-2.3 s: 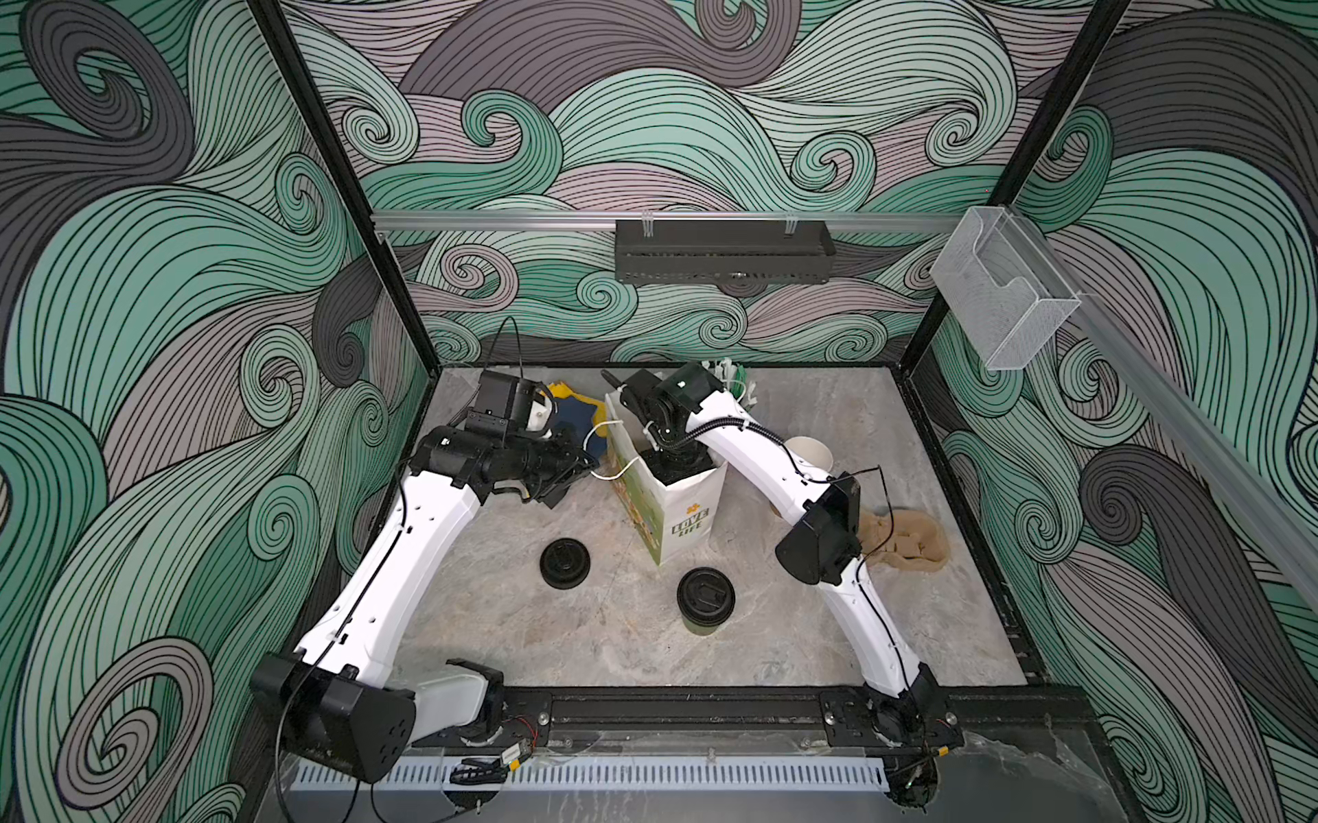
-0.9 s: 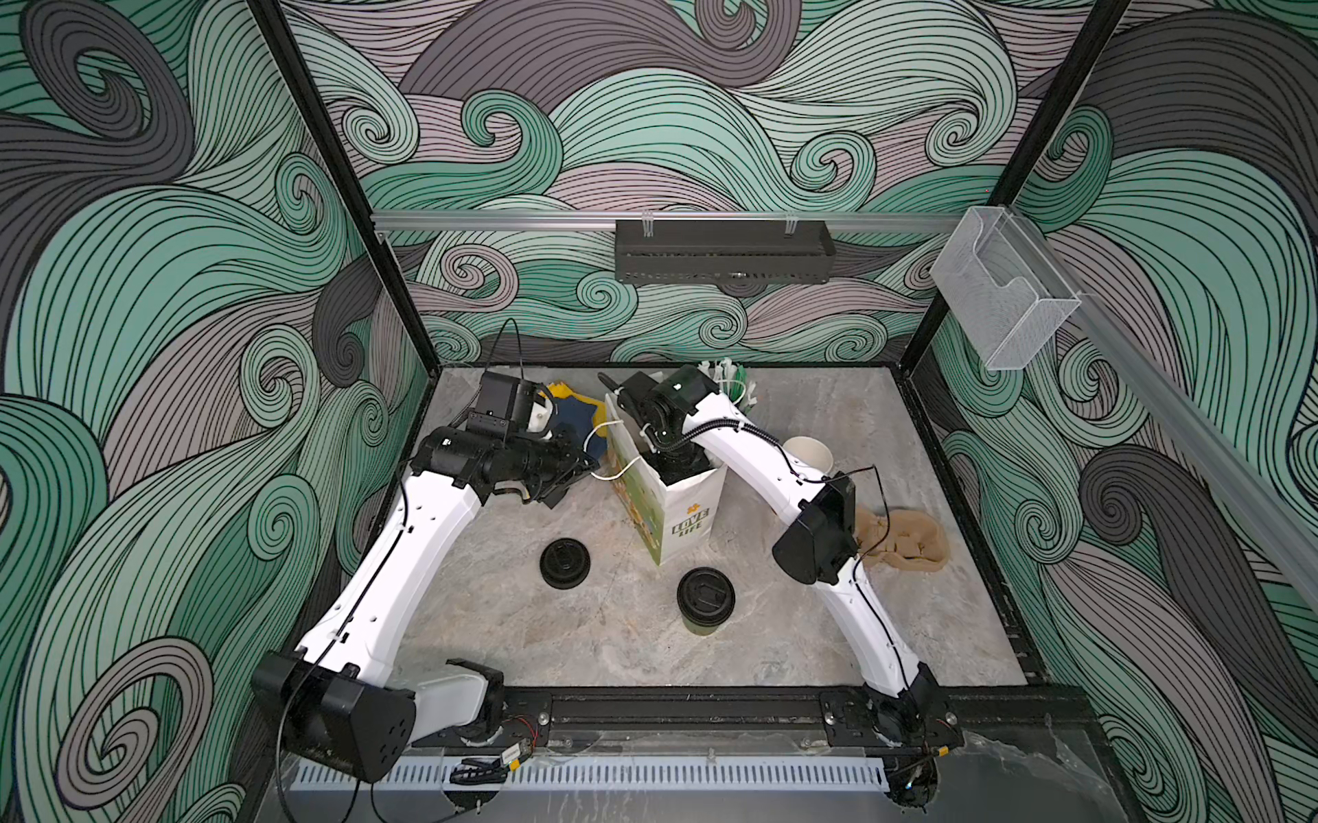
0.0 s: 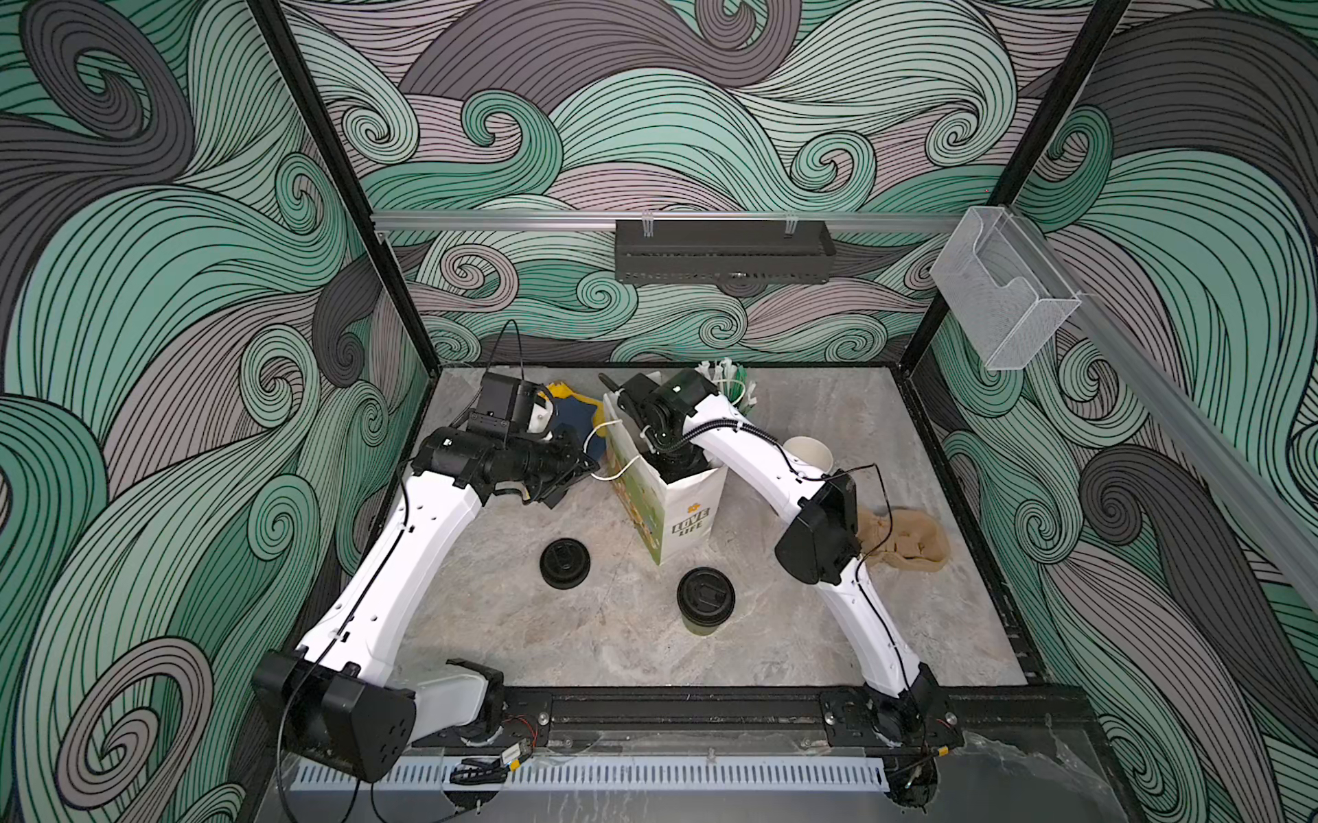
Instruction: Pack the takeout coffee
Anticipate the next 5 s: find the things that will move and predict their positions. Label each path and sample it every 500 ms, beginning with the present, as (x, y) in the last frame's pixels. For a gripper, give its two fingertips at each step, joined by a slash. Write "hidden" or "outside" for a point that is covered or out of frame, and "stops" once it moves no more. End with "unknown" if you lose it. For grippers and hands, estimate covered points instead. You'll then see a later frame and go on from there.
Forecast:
robot's left gripper: (597, 468)/(598, 467) (597, 468)/(598, 467) (596, 468)/(597, 466) (596, 468)/(597, 467) (596, 471)/(598, 469) (569, 471)/(601, 449) (584, 372)/(626, 371) (624, 381)/(652, 393) (641, 399)/(650, 404) (641, 406)/(642, 406) (612, 429)/(614, 429)
robot's right gripper: (655, 498)/(684, 487) (656, 498)/(691, 486) (657, 495)/(706, 479) (653, 475)/(703, 461) (648, 452)/(694, 442) (671, 446)/(719, 433) (736, 484)/(782, 495) (736, 477)/(780, 495) (761, 478)/(804, 499) (763, 479)/(805, 499) (732, 473)/(772, 492)

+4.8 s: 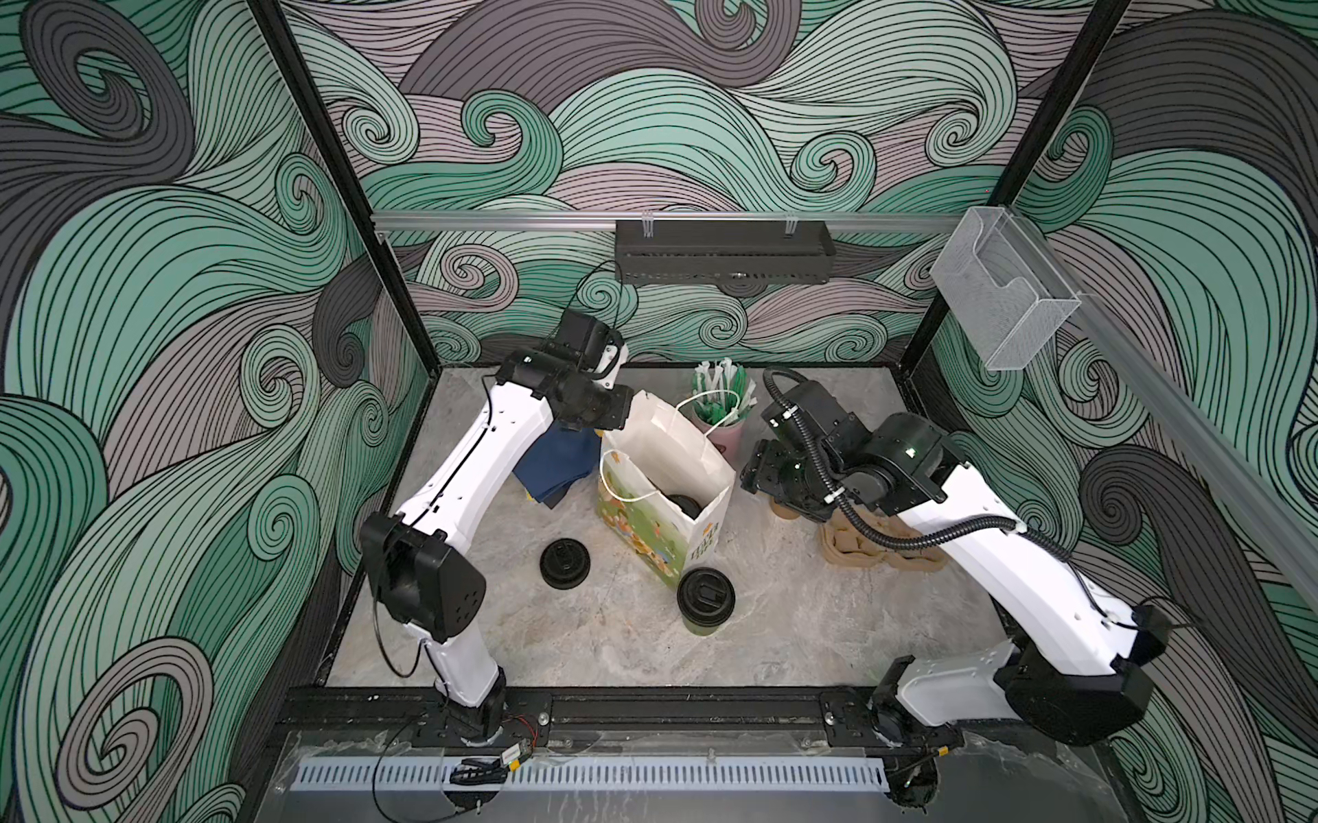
printed white paper bag: (665, 490) (665, 498) (658, 502) (649, 505) (638, 497) (632, 490) (632, 490) (633, 491) (639, 494) stops
green cup with black lid: (680, 516) (689, 520) (687, 520) (680, 519) (666, 503) (657, 496) stops
robot's left gripper: (623, 417)/(624, 417) (613, 438)/(614, 438) (596, 461)/(598, 460) (549, 452)/(588, 435) (559, 412)/(598, 413) (583, 412)/(614, 417) (600, 425)/(605, 425) (598, 425)/(599, 425) (592, 444)/(593, 444) (599, 450)/(605, 444) (548, 469)/(592, 437)
robot's right gripper: (743, 476)/(784, 495) (704, 481)/(740, 492) (716, 484)/(744, 488) (721, 486)/(725, 486) (690, 449)/(691, 449) (686, 428)/(719, 427) (716, 456)/(751, 463) (680, 444)/(716, 462) (689, 436)/(725, 454) (709, 427)/(753, 443) (662, 475)/(716, 478)

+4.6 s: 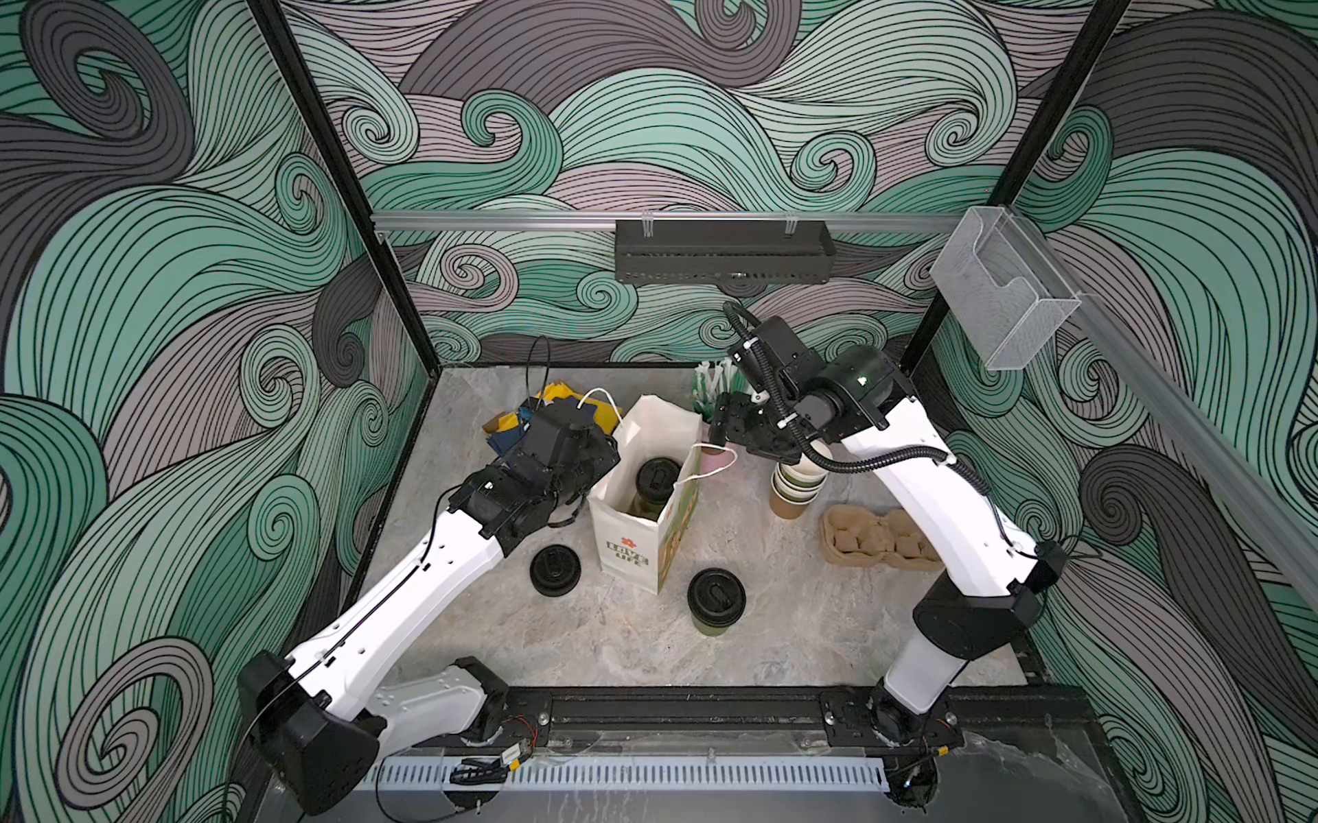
printed white paper bag: (647, 494) (647, 494) (647, 494) (650, 490) (655, 484) (668, 479) (668, 478) (659, 479) stops
robot's left gripper: (594, 457)/(612, 439) (536, 454)/(587, 426) (523, 442)/(573, 417) (540, 456)/(585, 430) (550, 449)/(592, 421) (578, 442)/(604, 420) (606, 439)/(607, 438) (594, 457)/(600, 451) (574, 457)/(599, 433) (564, 459)/(591, 434) (557, 463)/(584, 438)
robot's right gripper: (710, 435)/(755, 447) (655, 475)/(704, 478) (670, 478)/(695, 480) (688, 474)/(689, 474) (684, 459)/(684, 459) (693, 452)/(703, 450) (705, 455)/(709, 455) (688, 448)/(696, 446) (707, 463)/(759, 453) (699, 610)/(753, 580) (704, 610)/(749, 589)

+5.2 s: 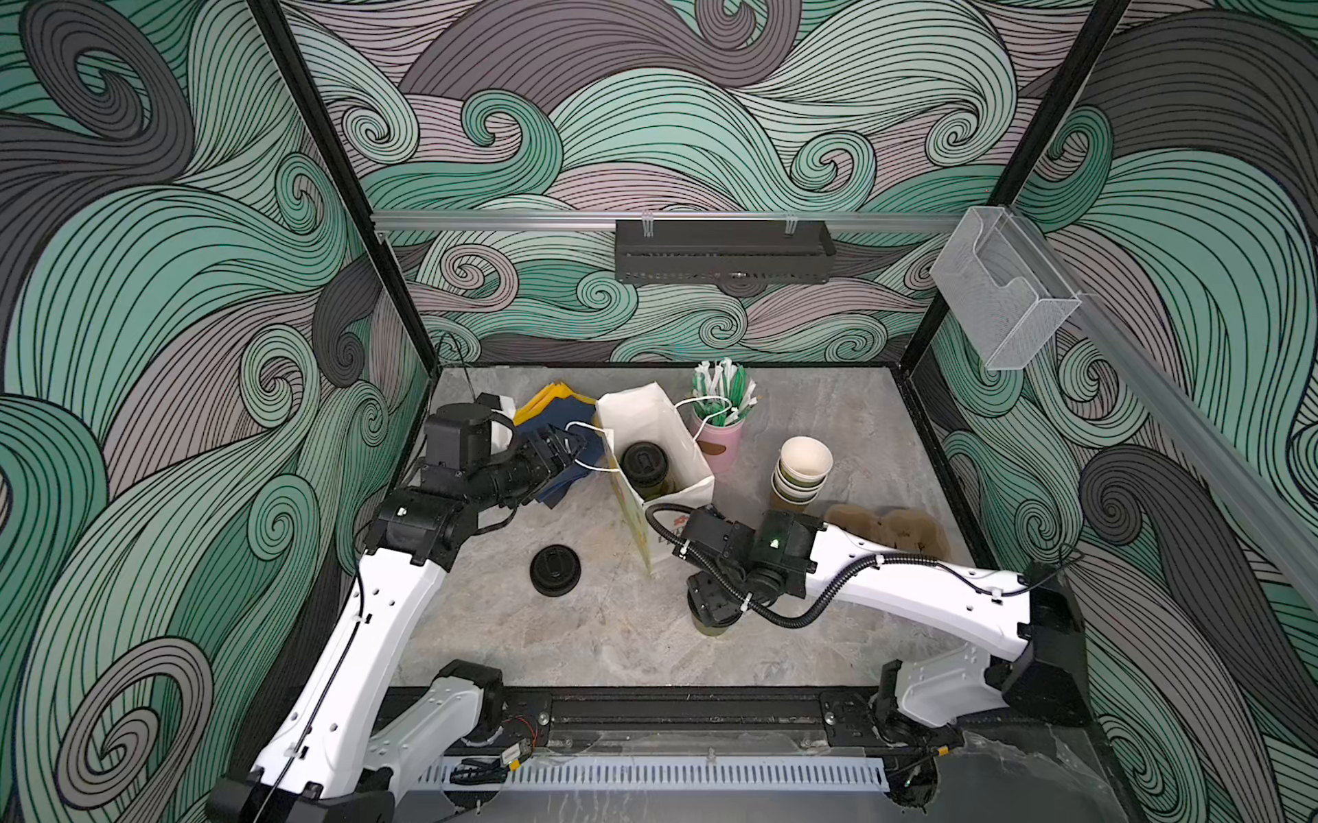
green cup with black lid: (717, 601) (717, 601) (717, 601) (722, 602) (745, 605) (739, 570) (701, 491) (682, 464) (669, 451) (675, 453) (661, 466)
robot's right gripper: (702, 604)/(743, 587) (698, 604)/(738, 588) (698, 604)/(738, 588) (705, 608)/(740, 593) (735, 601)/(773, 585) (724, 562)/(761, 546) (702, 481)/(736, 469) (667, 448)/(700, 438) (674, 447)/(707, 439) (664, 450)/(697, 441) (649, 466)/(683, 455)

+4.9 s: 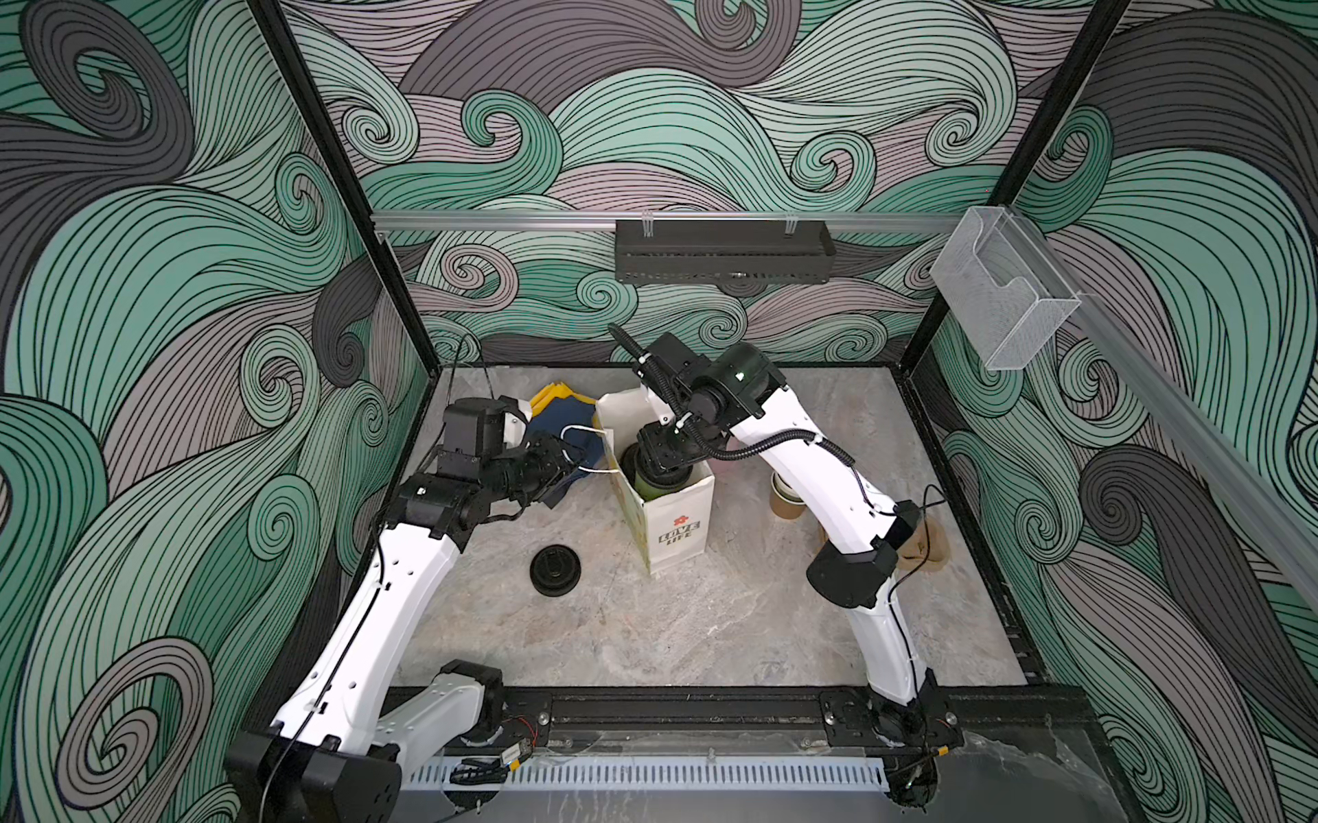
robot's right gripper: (649, 466)/(683, 454) (646, 472)/(679, 460) (650, 482)/(683, 471) (650, 484)/(683, 473) (649, 492)/(681, 480) stops

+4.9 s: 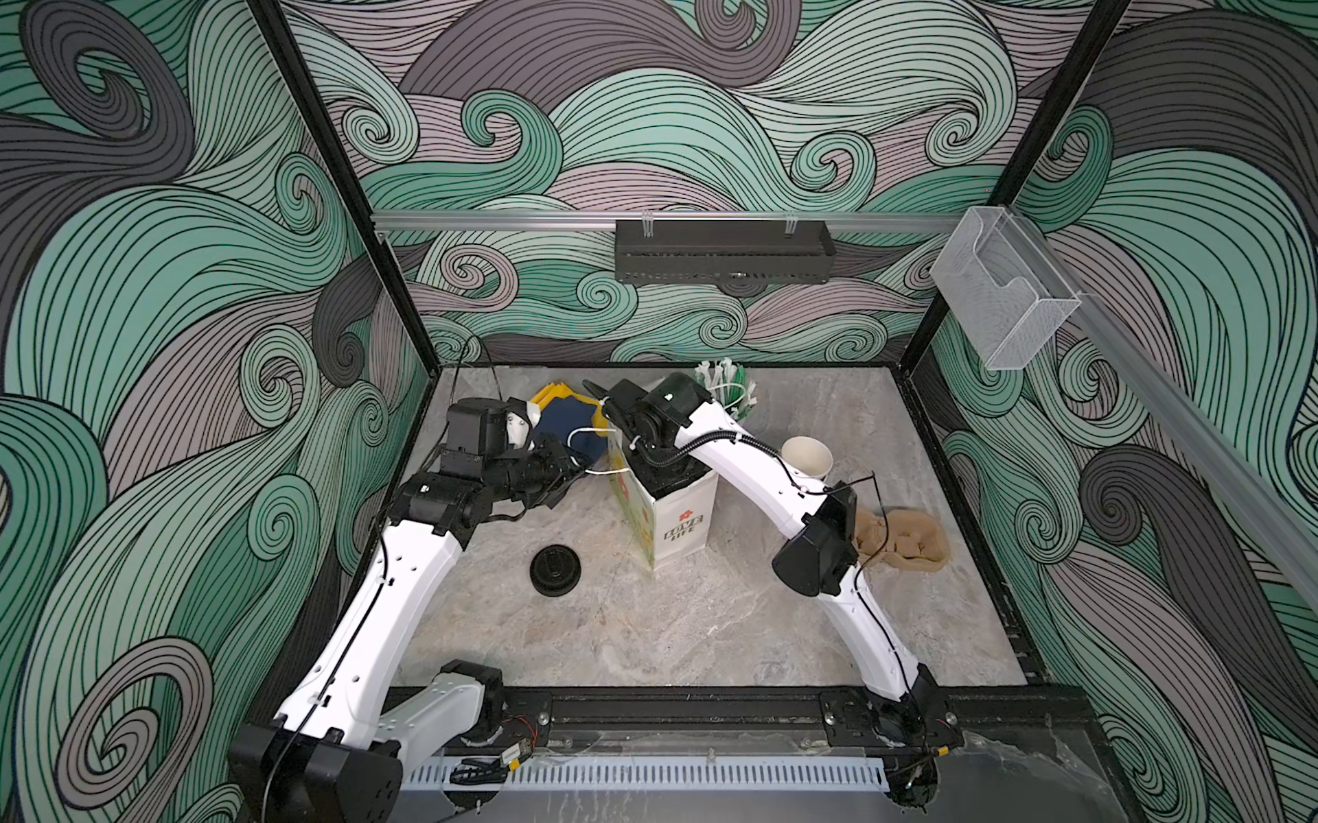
robot's left gripper: (588, 463)/(591, 459) (588, 463)/(591, 459) (588, 463)/(592, 459) (588, 463)/(592, 459) (588, 463)/(592, 459) (588, 463)/(591, 460) (589, 465)/(591, 462) (590, 466)/(591, 464) (603, 479)/(604, 477) (623, 507)/(624, 506) (632, 518)/(634, 517)
robot's right gripper: (655, 495)/(686, 483) (656, 499)/(687, 486) (648, 494)/(680, 483) (652, 507)/(682, 495) (653, 510)/(683, 498) (652, 511)/(682, 499) (644, 503)/(674, 491) (643, 498)/(673, 487) (646, 501)/(676, 490) (669, 529)/(700, 516) (662, 524)/(692, 511)

